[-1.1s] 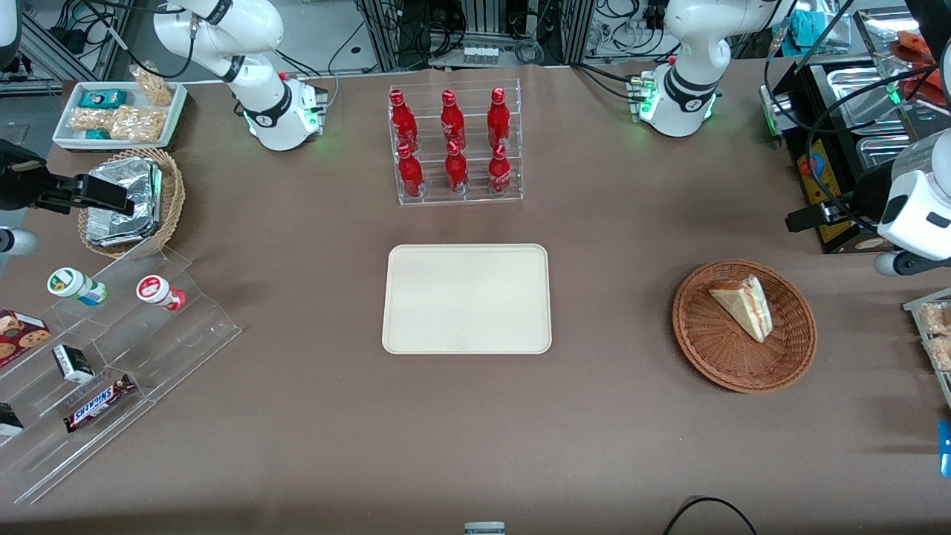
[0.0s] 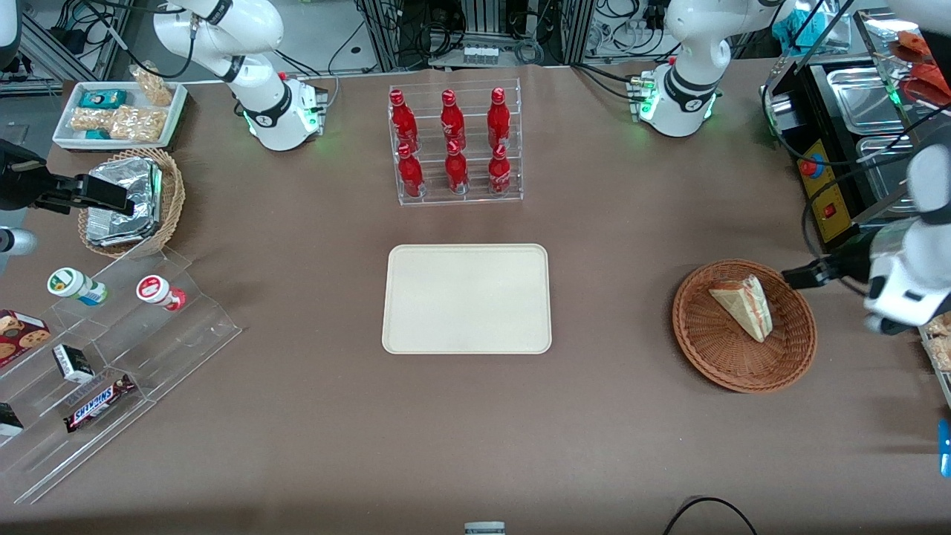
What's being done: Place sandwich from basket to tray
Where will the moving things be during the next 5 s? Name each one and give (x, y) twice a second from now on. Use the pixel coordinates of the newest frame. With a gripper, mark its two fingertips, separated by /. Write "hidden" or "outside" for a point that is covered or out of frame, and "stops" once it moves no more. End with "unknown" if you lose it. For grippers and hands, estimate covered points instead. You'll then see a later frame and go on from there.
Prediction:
gripper: (787, 276)/(832, 255) (753, 303)/(791, 285) (748, 312)/(779, 287) (735, 320)/(763, 294) (738, 314)/(757, 296) (734, 314)/(741, 309) (619, 282)/(626, 280) (511, 262)/(517, 262) (482, 275)/(489, 274) (471, 282)/(500, 278) (494, 289)/(534, 281)

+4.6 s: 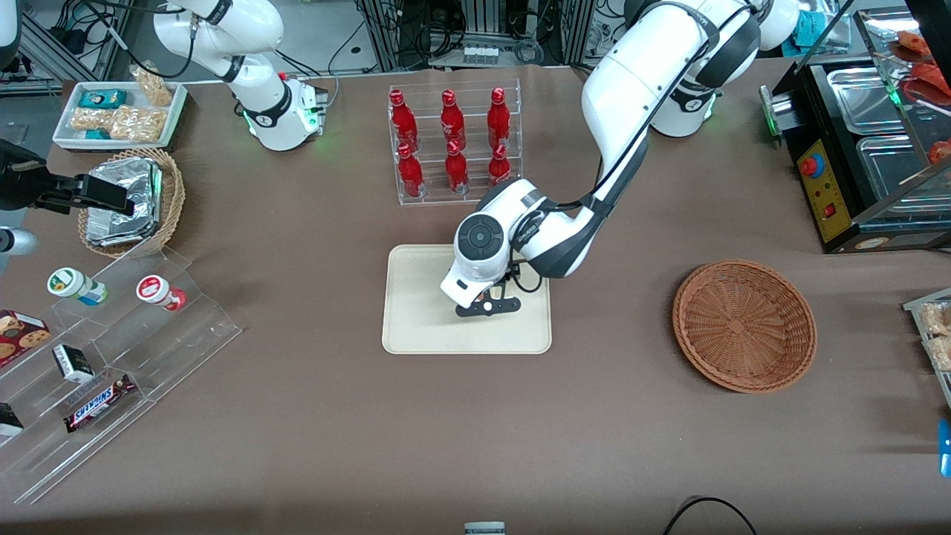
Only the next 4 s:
gripper: (468, 283)/(502, 280) (516, 292)/(559, 281) (666, 256)/(719, 243) (750, 186)/(809, 172) (758, 204)/(816, 187) (766, 209)/(822, 191) (769, 194)/(823, 176) (774, 200)/(828, 181) (778, 201)/(833, 183)

